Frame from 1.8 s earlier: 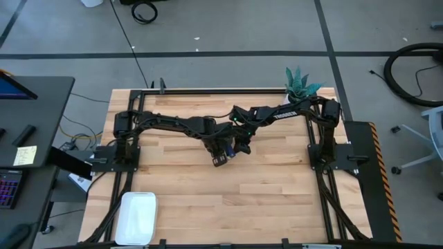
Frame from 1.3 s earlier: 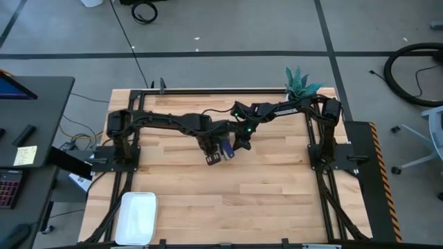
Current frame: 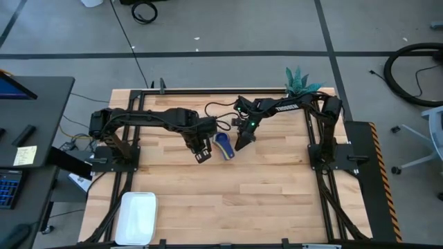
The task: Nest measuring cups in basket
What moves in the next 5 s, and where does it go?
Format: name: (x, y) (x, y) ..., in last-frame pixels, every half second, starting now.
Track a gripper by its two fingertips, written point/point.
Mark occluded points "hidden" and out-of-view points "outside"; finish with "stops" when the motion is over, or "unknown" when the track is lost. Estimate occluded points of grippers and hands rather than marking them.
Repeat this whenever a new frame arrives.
robot's left gripper: (201, 151)/(201, 151) (202, 140)/(202, 140) (201, 142)/(201, 142) (203, 156)/(205, 156) (210, 159)/(214, 160) (220, 156)/(224, 156) (220, 156)/(224, 156) (219, 156)/(223, 156) (219, 154)/(225, 153) (221, 153)/(227, 152) (226, 154)/(231, 153)
robot's right gripper: (235, 151)/(234, 150) (241, 143)/(239, 145) (242, 140)/(240, 141) (242, 138)/(240, 140) (242, 139)/(239, 141) stops

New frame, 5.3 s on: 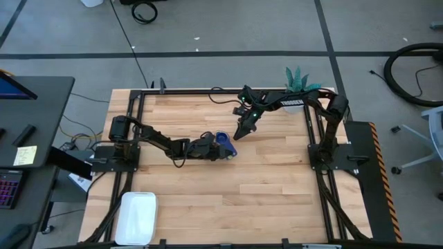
robot's left gripper: (229, 153)/(233, 153) (228, 153)/(233, 153) (228, 153)/(233, 153) (228, 154)/(233, 154) (227, 152)/(232, 151) (227, 147)/(232, 146) (226, 144)/(228, 144) (227, 144)/(229, 144) (230, 147)/(231, 147) (233, 149)/(234, 149) (236, 148)/(237, 148)
robot's right gripper: (234, 140)/(233, 140) (234, 142)/(234, 141) (233, 150)/(233, 147) (230, 155)/(230, 152) (231, 146)/(231, 143) (232, 145)/(231, 142) (232, 145)/(231, 142) (232, 145)/(231, 142) (233, 144)/(233, 141) (240, 139)/(240, 136) (249, 132)/(250, 129)

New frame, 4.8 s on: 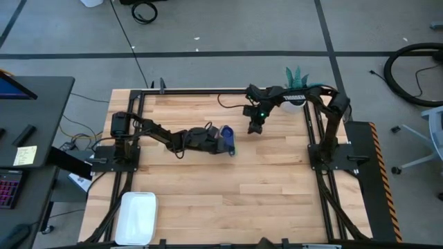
stack of colorful measuring cups: (226, 138) (222, 130) (205, 123) (172, 122) (161, 146) (161, 143) (157, 152) (144, 182) (140, 186) (140, 181) (140, 173)
robot's left gripper: (234, 149)/(235, 149) (234, 143)/(235, 143) (215, 136)/(216, 137) (182, 134)/(184, 134) (164, 159)/(165, 161) (168, 155)/(168, 156) (165, 163)/(165, 165) (134, 198)/(132, 201) (133, 201)/(131, 204) (135, 212)/(133, 215) (140, 186)/(137, 190)
robot's right gripper: (247, 134)/(248, 132) (249, 131)/(250, 128) (249, 132)/(249, 129) (247, 133)/(248, 131) (238, 122)/(238, 121) (239, 108)/(238, 106) (249, 106)/(247, 103) (239, 98)/(240, 95) (226, 116)/(227, 113) (223, 117)/(224, 114) (223, 120)/(223, 117)

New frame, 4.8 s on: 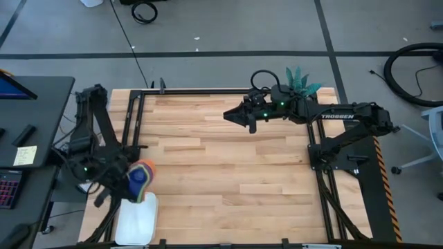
stack of colorful measuring cups: (141, 178) (139, 165) (140, 163) (145, 165) (153, 167) (145, 184) (135, 197) (130, 205) (131, 206) (126, 210) (129, 208)
robot's left gripper: (141, 196)/(138, 200) (141, 178)/(139, 182) (143, 184)/(142, 187) (152, 180)/(150, 182) (168, 170)/(169, 172) (157, 196)/(156, 198) (130, 224)/(127, 227) stops
robot's right gripper: (223, 118)/(223, 115) (223, 123)/(222, 120) (223, 124)/(222, 120) (223, 125)/(223, 122) (225, 131)/(224, 127) (227, 135)/(225, 131) (225, 130)/(223, 127) stops

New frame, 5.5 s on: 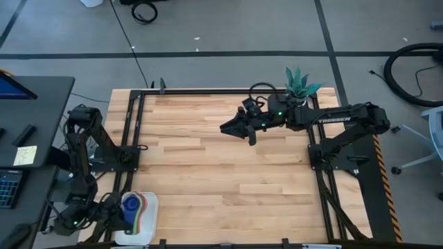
stack of colorful measuring cups: (134, 210) (134, 210) (134, 210) (134, 211) (134, 212) (134, 213) (135, 214) (137, 214) (139, 198) (145, 187) (153, 180)
robot's left gripper: (133, 228)/(131, 230) (133, 228)/(131, 230) (133, 228)/(131, 230) (132, 231)/(130, 233) (132, 231)/(130, 233) (131, 232)/(129, 234) (130, 234)/(129, 236) (138, 231)/(136, 234) (140, 217)/(138, 219) (150, 199)/(149, 201) (159, 192)/(158, 195)
robot's right gripper: (220, 131)/(220, 128) (204, 150)/(201, 148) (188, 170)/(184, 167) (169, 187)/(165, 183) (162, 194)/(160, 191) (161, 197)/(159, 193) (161, 196)/(160, 193) (160, 195)/(159, 192) (160, 195)/(159, 191) (157, 188)/(157, 185) (156, 188)/(157, 184)

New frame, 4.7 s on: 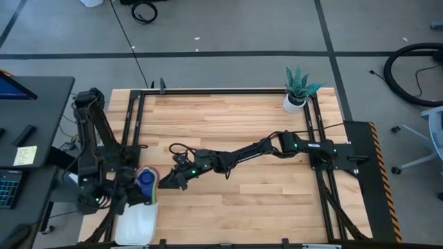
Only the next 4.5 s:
stack of colorful measuring cups: (147, 183) (156, 177) (161, 176) (161, 176) (161, 176) (160, 176) (159, 178) (157, 166) (151, 167) (151, 172)
robot's left gripper: (154, 197)/(153, 199) (162, 190)/(162, 193) (169, 187)/(169, 190) (172, 186)/(172, 189) (171, 188)/(170, 191) (167, 193)/(166, 198) (159, 201)/(158, 206) (144, 214)/(142, 218) (139, 201)/(137, 206) (131, 197)/(124, 203)
robot's right gripper: (156, 188)/(157, 184) (156, 188)/(157, 184) (156, 187)/(156, 183) (156, 185)/(156, 182) (155, 185)/(155, 181) (156, 184)/(156, 181) (156, 185)/(156, 184) (155, 175)/(154, 173) (150, 182)/(150, 180) (151, 186)/(150, 184)

